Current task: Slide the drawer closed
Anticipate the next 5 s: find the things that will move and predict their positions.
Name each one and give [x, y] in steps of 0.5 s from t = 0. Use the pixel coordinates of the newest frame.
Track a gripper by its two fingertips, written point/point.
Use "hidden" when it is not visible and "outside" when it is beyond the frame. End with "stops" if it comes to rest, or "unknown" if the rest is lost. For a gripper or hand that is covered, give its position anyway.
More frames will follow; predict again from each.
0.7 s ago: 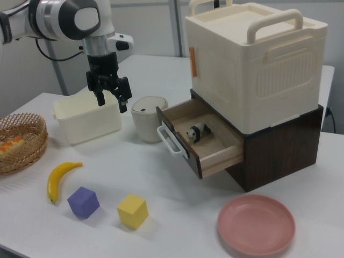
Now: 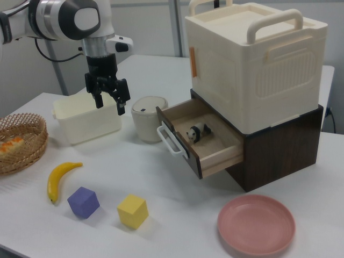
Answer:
wooden drawer with white handle: [203, 135] [203, 135] [205, 134] [211, 132] [216, 130] [224, 126] [234, 122] [244, 118] stops
toy panda: [198, 132] [198, 132] [200, 132] [205, 130] [210, 128] hidden hidden hidden hidden hidden hidden
gripper: [121, 114]/[101, 108] [115, 117]/[100, 112] [110, 128]/[105, 125] [139, 143]/[137, 139] [162, 147]/[160, 143] [193, 132]/[190, 127] [203, 128]/[200, 124] [212, 124]/[209, 120] [213, 123]/[210, 119] [185, 123]/[181, 119] [139, 112]/[120, 105]

